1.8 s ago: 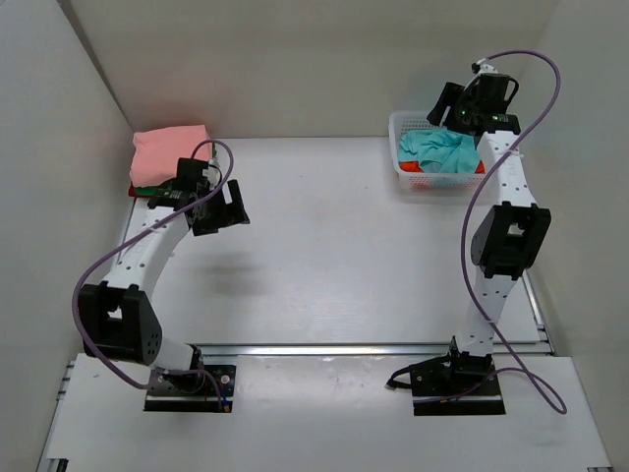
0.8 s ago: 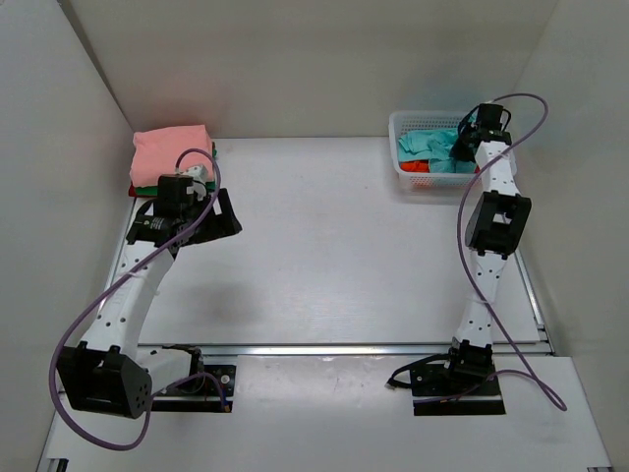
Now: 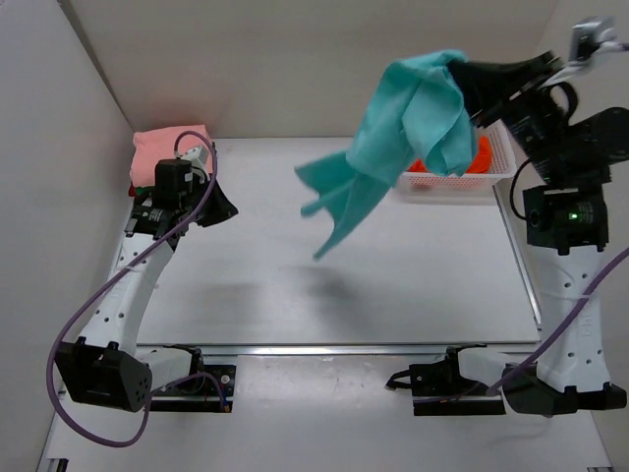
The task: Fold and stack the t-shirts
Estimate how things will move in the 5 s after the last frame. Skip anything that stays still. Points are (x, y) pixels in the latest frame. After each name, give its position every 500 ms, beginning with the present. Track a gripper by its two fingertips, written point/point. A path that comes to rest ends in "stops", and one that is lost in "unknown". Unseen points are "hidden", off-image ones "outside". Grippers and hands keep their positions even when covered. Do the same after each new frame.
teal t-shirt: (397, 141) (355, 275) (353, 277) (348, 277) (342, 276) (313, 268) (300, 266) (297, 267) (303, 195) (290, 194) (295, 191)
robot's left gripper: (234, 211)/(237, 210) (267, 248)/(276, 246) (260, 259)/(280, 249) (278, 241)/(285, 239) (274, 221)/(274, 221) (250, 168)/(250, 168) (244, 176)/(244, 176) (240, 180)/(240, 180) (209, 106)/(209, 106) (203, 136)/(203, 136) (161, 81)/(161, 81)
robot's right gripper: (446, 61)/(446, 61) (390, 213)/(406, 216) (370, 266)/(384, 266) (385, 264)/(398, 266) (370, 291)/(385, 291) (368, 319)/(386, 318) (318, 330)/(328, 320) (313, 336)/(314, 336) (370, 180)/(370, 180) (392, 197)/(392, 197) (438, 158)/(438, 158)

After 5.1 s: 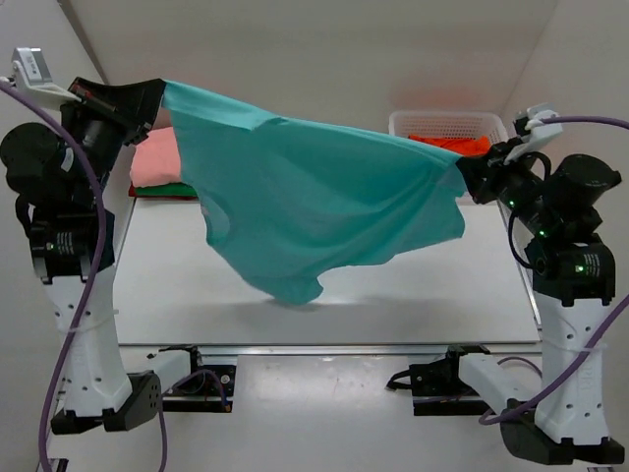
teal t-shirt: (297, 190) (259, 235) (281, 254) (286, 255) (286, 254) (286, 254) (287, 252) (289, 235) (312, 166) (294, 206) (302, 219)
robot's left gripper: (157, 80)/(157, 80) (144, 133)/(144, 133) (223, 127)/(231, 117) (208, 201)/(224, 189) (194, 300)/(210, 285) (201, 318)/(215, 306) (214, 306)/(214, 305) (207, 226)/(207, 226) (175, 124)/(175, 124) (199, 203)/(199, 203) (222, 112)/(222, 112)
robot's right gripper: (457, 157)/(457, 157) (431, 202)/(431, 202) (387, 189)/(400, 188) (383, 245)/(393, 244) (361, 296)/(372, 293) (361, 292)/(371, 289) (366, 296)/(367, 296) (380, 233)/(380, 233) (418, 130)/(418, 130) (428, 195)/(428, 195) (402, 118)/(402, 118)

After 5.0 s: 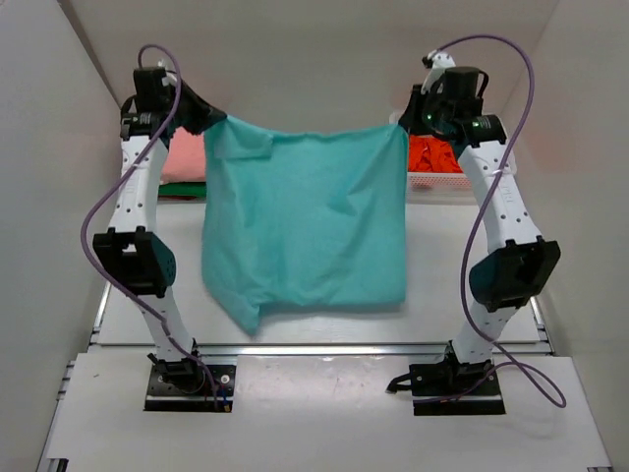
teal t-shirt: (302, 219) (300, 187) (306, 215) (307, 216) (307, 216) (306, 216) (303, 234) (305, 246) (307, 243) (308, 236) (306, 232)
robot's left gripper: (222, 112)/(222, 112) (211, 152)/(211, 152) (235, 293)/(248, 270) (199, 260)/(216, 245) (200, 295)/(221, 284) (213, 279)/(213, 279) (212, 301)/(212, 301) (214, 297)/(214, 297) (217, 247)/(217, 247) (222, 224)/(222, 224) (218, 226)/(218, 226)
robot's right gripper: (402, 118)/(402, 118) (427, 143)/(427, 143) (399, 272)/(399, 272) (398, 269)/(398, 269) (399, 269)/(399, 269) (401, 269)/(401, 269) (404, 285)/(404, 285) (414, 308)/(414, 308) (414, 280)/(414, 280) (415, 258)/(415, 258) (411, 249)/(411, 249)

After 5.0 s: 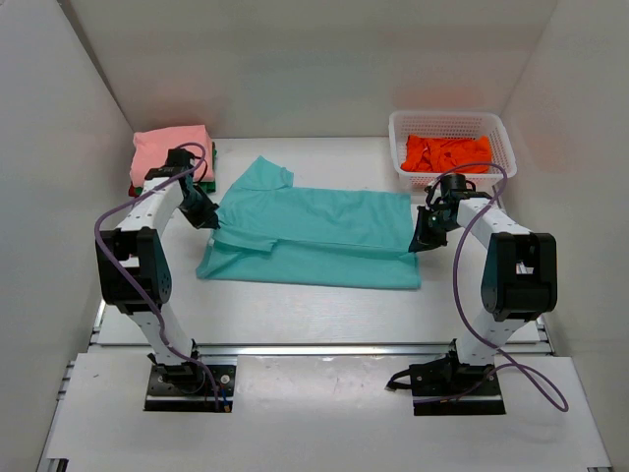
teal t-shirt: (306, 232) (306, 232) (305, 242) (305, 250) (306, 252) (307, 246) (307, 239) (307, 240) (305, 248) (307, 267) (308, 271)
robot's left gripper: (218, 227)/(218, 227) (215, 249)/(215, 249) (212, 289)/(212, 289) (214, 296)/(214, 296) (216, 287)/(216, 287) (218, 247)/(218, 247) (214, 236)/(227, 224) (227, 240)/(238, 232) (230, 273)/(241, 265) (224, 303)/(235, 295) (234, 227)/(242, 219)
robot's right gripper: (411, 249)/(411, 249) (408, 263)/(408, 263) (409, 288)/(409, 288) (407, 316)/(407, 316) (411, 310)/(411, 310) (412, 273)/(412, 273) (409, 258)/(412, 259) (398, 240)/(410, 242) (375, 268)/(387, 269) (375, 292)/(389, 292) (373, 241)/(398, 244)

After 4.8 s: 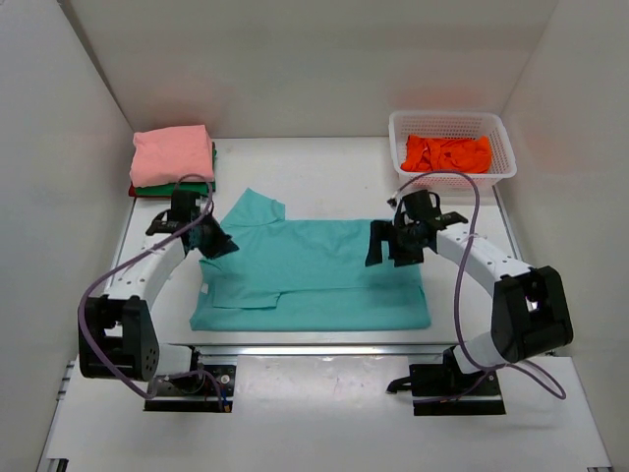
teal t-shirt: (308, 271) (308, 271) (308, 271) (308, 271) (308, 271) (308, 272) (308, 274) (309, 285) (310, 289) stops
robot's left gripper: (235, 248)/(237, 247) (233, 207)/(245, 198) (221, 204)/(240, 194) (246, 206)/(247, 205) (245, 207)/(245, 207) (243, 208)/(243, 208) (230, 223)/(230, 223) (227, 245)/(227, 245) (226, 269)/(226, 269) (217, 282)/(236, 272) (230, 282)/(243, 274)
robot's right gripper: (368, 263)/(392, 264) (378, 237)/(403, 241) (382, 230)/(405, 235) (389, 222)/(413, 228) (394, 218)/(409, 223) (403, 215)/(403, 215) (406, 220)/(406, 220) (409, 242)/(409, 242) (413, 261)/(413, 261) (417, 261)/(421, 263) (386, 235)/(391, 235)

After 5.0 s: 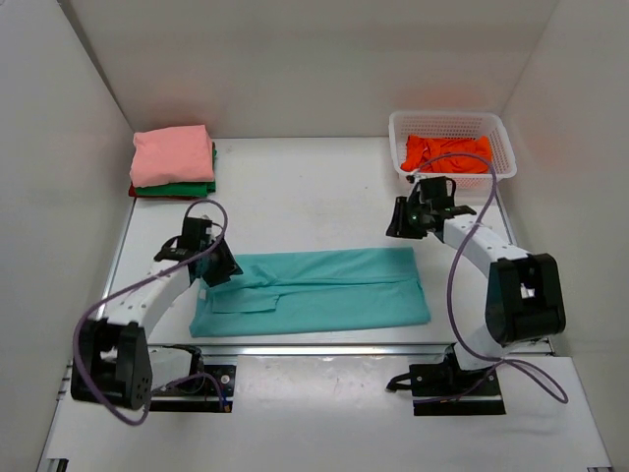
teal t-shirt: (310, 292) (325, 273) (311, 263) (303, 250) stops
robot's left gripper: (229, 278)/(242, 271) (265, 237)/(276, 232) (302, 191)/(309, 188) (304, 174)/(313, 170) (284, 201)/(292, 197) (263, 330)/(277, 323) (266, 327)/(279, 322) (270, 323)/(270, 323) (267, 325)/(267, 325) stops
robot's right gripper: (389, 232)/(394, 233) (383, 267)/(387, 267) (340, 304)/(344, 305) (319, 284)/(323, 284) (341, 276)/(359, 273) (353, 321)/(369, 320) (344, 323)/(351, 322) (348, 335)/(351, 334) (342, 333)/(342, 333) (341, 327)/(351, 326) (342, 329)/(342, 329)

